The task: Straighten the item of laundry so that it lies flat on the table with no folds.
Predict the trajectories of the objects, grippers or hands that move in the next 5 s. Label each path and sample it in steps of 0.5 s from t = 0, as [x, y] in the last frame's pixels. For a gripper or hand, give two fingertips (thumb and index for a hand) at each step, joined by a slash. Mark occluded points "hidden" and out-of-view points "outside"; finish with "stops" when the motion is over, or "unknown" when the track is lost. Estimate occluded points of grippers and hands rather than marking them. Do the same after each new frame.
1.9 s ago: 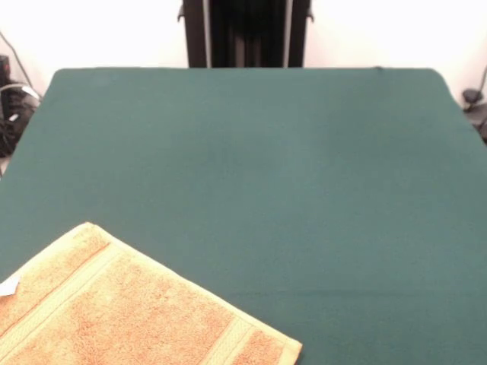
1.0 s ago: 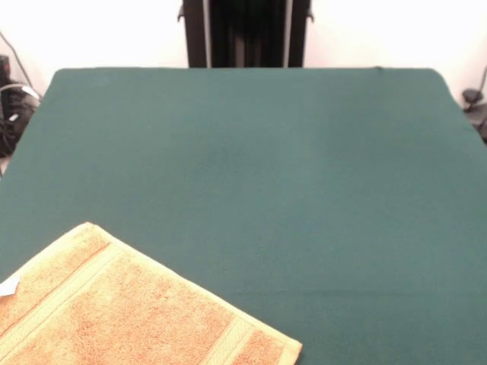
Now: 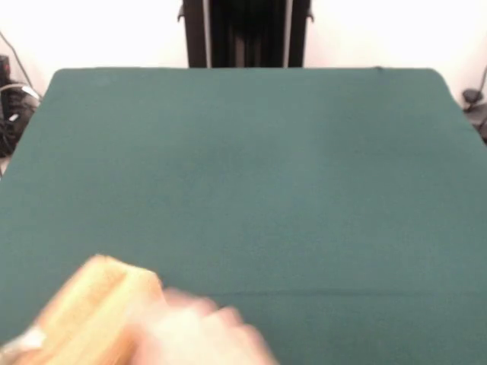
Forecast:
orange towel: [103, 327] [255, 80] [221, 178] stops
human hand: [137, 323]/[166, 294] [243, 34]/[259, 2] [236, 327]/[231, 272] outside outside outside outside outside outside outside outside

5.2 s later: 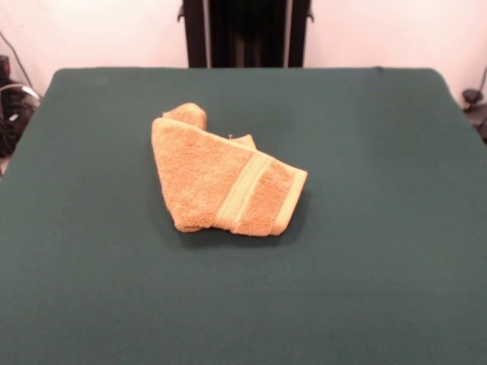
gripper: outside outside [372, 0]/[345, 6] [406, 78]/[380, 87] [396, 136]/[372, 144] [335, 139]/[307, 144] [268, 140]/[238, 143] [292, 151]/[264, 156] [333, 161]/[308, 168] [326, 166]/[300, 173] [323, 155]/[296, 162]

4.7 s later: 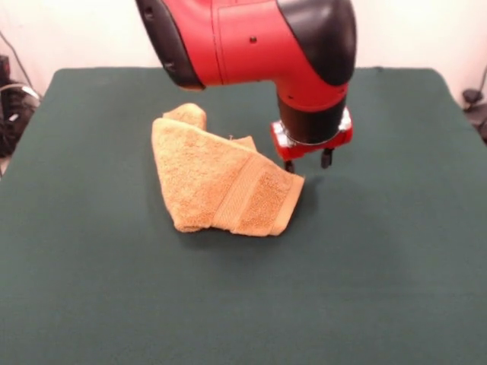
orange towel: [220, 179] [219, 179] [219, 179] [219, 179] [219, 179] [231, 176] [250, 175] [250, 177] [266, 182] [279, 186] [278, 186]
gripper: [323, 166]/[296, 173] [333, 135]/[304, 143] [349, 114]/[317, 123] [310, 134]/[277, 141] [274, 160]/[242, 166] [295, 176]/[267, 183] [320, 174]/[291, 182] [324, 178]/[296, 186] [334, 187]/[305, 195] [339, 195]/[339, 195] [345, 195]/[345, 195]

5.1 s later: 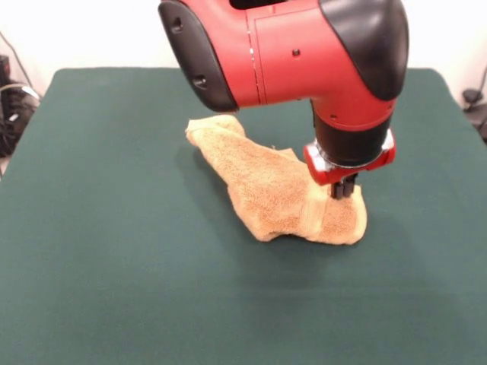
gripper: [344, 195]/[344, 195] [343, 201]/[343, 201] [342, 204]/[342, 204] [342, 208]/[342, 208] [345, 215]/[345, 215] [351, 200]/[351, 200] [376, 178]/[376, 178] [394, 179]/[394, 179] [387, 184]/[387, 184] [373, 190]/[373, 190] [371, 190]/[371, 190]

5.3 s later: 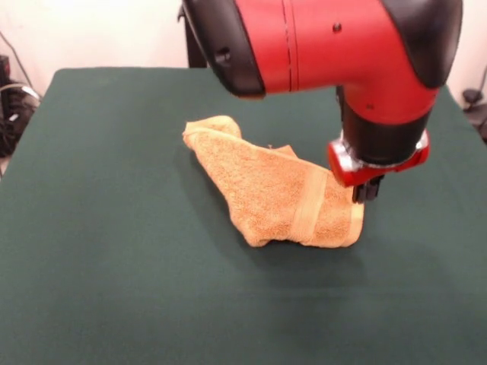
orange towel: [273, 189] [273, 191] [273, 191] [273, 191] [272, 192] [272, 192] [271, 191] [268, 190] [264, 189] [259, 190] [257, 191]
gripper: [367, 197]/[367, 197] [362, 231]/[362, 231] [362, 233]/[362, 233] [363, 232]/[363, 232] [388, 225]/[358, 233] [388, 225]/[358, 234] [388, 224]/[359, 232] [381, 223]/[353, 230] [372, 215]/[343, 222] [363, 216]/[334, 223] [358, 218]/[329, 224]

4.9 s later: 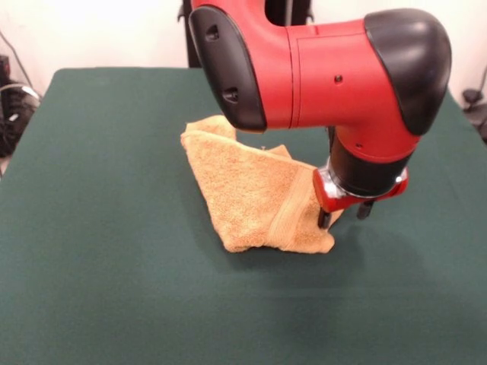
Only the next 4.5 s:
orange towel: [258, 191] [253, 191] [248, 195] [245, 198] [244, 198] [243, 198] [240, 195] stops
gripper: [358, 218]/[329, 224] [350, 219]/[322, 225] [337, 228]/[308, 234] [321, 240]/[296, 245] [301, 243]/[301, 243] [301, 243]/[301, 243] [301, 228]/[301, 228] [299, 164]/[299, 164] [286, 99]/[286, 99] [283, 112]/[283, 112]

